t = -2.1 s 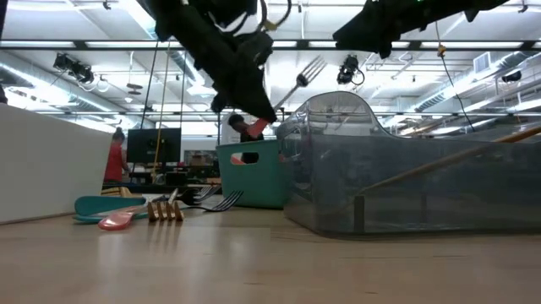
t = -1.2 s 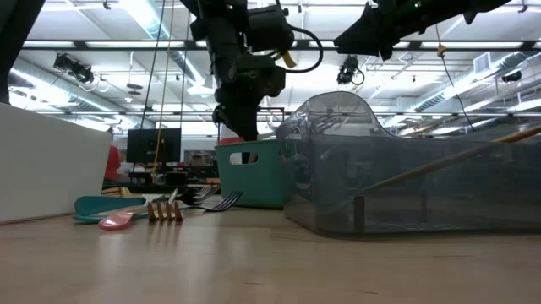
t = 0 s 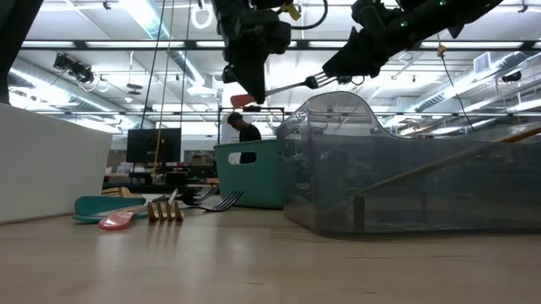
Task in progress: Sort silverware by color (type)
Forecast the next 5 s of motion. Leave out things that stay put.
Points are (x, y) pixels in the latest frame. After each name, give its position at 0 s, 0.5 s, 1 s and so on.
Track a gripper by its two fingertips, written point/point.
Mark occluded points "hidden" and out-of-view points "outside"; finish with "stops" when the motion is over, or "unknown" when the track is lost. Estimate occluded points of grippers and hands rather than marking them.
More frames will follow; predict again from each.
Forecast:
pink-handled fork: (283, 88) (284, 87) (288, 92) (289, 93) (283, 85) (281, 81) (280, 73) (276, 60) (273, 43) (271, 34) (270, 34)
robot's left gripper: (261, 103)/(261, 103) (263, 101)/(263, 101) (272, 101)/(273, 99) (284, 53)/(287, 50) (283, 64)/(286, 63) (288, 42)/(290, 41) (263, 49)/(266, 48) (233, 30)/(236, 27) (233, 32)/(239, 24) (234, 33)/(239, 26) (236, 29)/(238, 26)
robot's right gripper: (323, 68)/(326, 74) (325, 72)/(327, 75) (329, 78)/(329, 78) (330, 80)/(330, 80) (326, 72)/(326, 73) (324, 74)/(324, 74) (325, 75)/(325, 75) (320, 58)/(320, 58) (318, 47)/(318, 47) (317, 39)/(317, 39) (317, 40)/(317, 40)

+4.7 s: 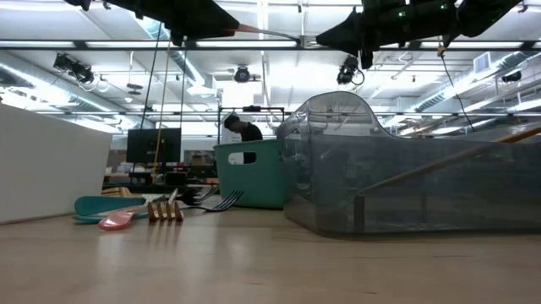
pink-handled fork: (270, 33) (270, 35) (271, 46) (268, 85) (273, 127) (281, 148) (286, 160) hidden hidden hidden hidden
robot's left gripper: (235, 32)/(239, 26) (237, 32)/(237, 31) (236, 33)/(236, 33) (225, 67)/(226, 66) (232, 118)/(233, 117) (256, 137)/(257, 137) (254, 142)/(258, 141) (232, 120)/(240, 117) (184, 140)/(190, 141) (162, 150)/(167, 152) (160, 175)/(166, 179)
robot's right gripper: (317, 39)/(317, 39) (317, 40)/(317, 40) (317, 41)/(318, 48) (347, 45)/(351, 53) (345, 51)/(349, 58) (344, 49)/(348, 57) (344, 50)/(349, 58) (345, 54)/(348, 61) stops

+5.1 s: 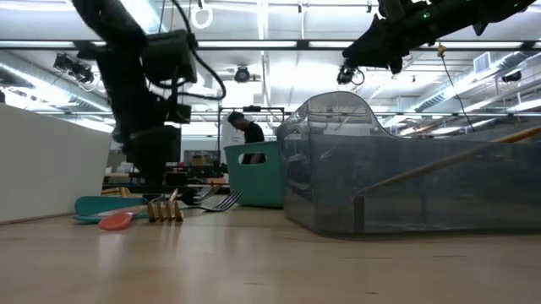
gold fork: (156, 198) (156, 198) (154, 197) (164, 175) (196, 134) (228, 93) (283, 89) (361, 78) (394, 88) (410, 130) (411, 174)
robot's left gripper: (154, 183)/(159, 187) (149, 199)/(153, 200) (151, 200)/(152, 201) (173, 175)/(173, 175) (208, 123)/(209, 123) (239, 90)/(239, 90) (293, 87)/(293, 86) (374, 70)/(375, 69) (407, 88)/(409, 87) (405, 129)/(406, 129) (401, 152)/(406, 153)
robot's right gripper: (343, 54)/(346, 62) (342, 53)/(345, 61) (342, 53)/(345, 61) (343, 54)/(346, 62) (343, 55)/(346, 63) (342, 51)/(344, 60) (368, 53)/(372, 60) (380, 59)/(386, 64) (377, 60)/(382, 65) stops

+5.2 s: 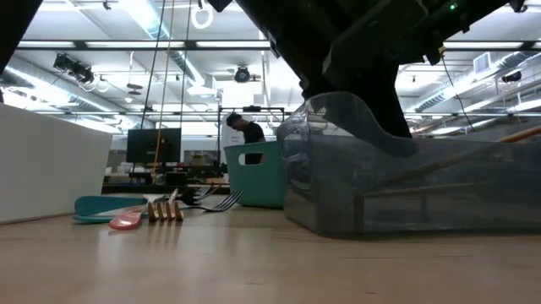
robot's left gripper: (399, 152)/(409, 153) (365, 129)/(373, 132) (351, 92)/(356, 94) (330, 99)/(333, 103) (294, 88)/(296, 90) (256, 83)/(257, 83) (257, 75)/(259, 74) (262, 69)/(264, 68) (262, 68)/(264, 68) (264, 66)/(265, 66) (267, 62)/(269, 61)
robot's right gripper: (375, 58)/(380, 65) (378, 83)/(383, 87) (378, 107)/(385, 110) (393, 144)/(402, 145) (400, 166)/(409, 165) (430, 185)/(441, 183) (442, 203)/(452, 202) (445, 204)/(450, 204) (440, 201)/(441, 201) (427, 188)/(428, 188) (391, 146)/(391, 146)

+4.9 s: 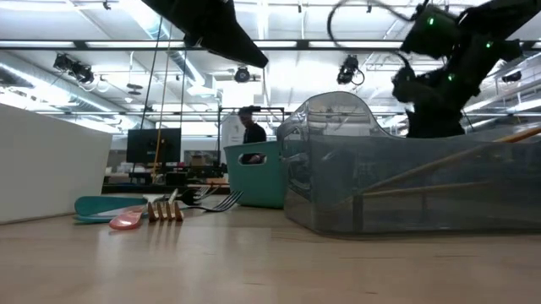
gold fork: hidden (401, 114) (358, 35) (344, 24) (330, 13) (323, 10) (329, 4) (336, 1) (339, 0) hidden hidden
robot's left gripper: (265, 65)/(267, 64) (268, 60)/(270, 59) (289, 28)/(292, 21) (316, 32)/(324, 25) (313, 32)/(321, 27) (320, 35)/(328, 29) (324, 31)/(331, 24) (329, 18)/(330, 6) (339, 7)/outside outside outside
robot's right gripper: (399, 156)/(400, 156) (374, 110)/(375, 110) (355, 35)/(355, 36) (339, 16)/(339, 17) (323, 17)/(324, 18) (317, 11)/(317, 12) outside outside outside outside outside

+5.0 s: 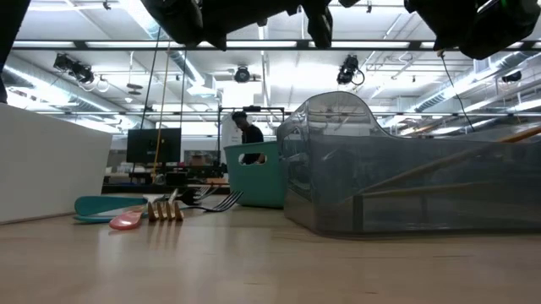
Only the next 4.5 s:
gold fork: (410, 191) (410, 191) (410, 191) (410, 191) (410, 191) (410, 191) (410, 191) (406, 194) (407, 206) (407, 206)
gold fork: hidden hidden hidden (359, 8) (366, 19) (413, 54) (418, 69) (422, 106) (422, 155) (422, 155)
robot's left gripper: outside outside outside (360, 33)/(360, 33) (343, 75)/(343, 75) (333, 121)/(333, 121) (329, 138)/(329, 138) (334, 154)/(334, 153) (331, 155)/(339, 150) (368, 121)/(375, 115)
robot's right gripper: outside outside outside (362, 30)/(362, 47) (371, 52)/(377, 65) (380, 62)/(386, 70) (378, 45)/(384, 51) (375, 37)/(381, 42) stops

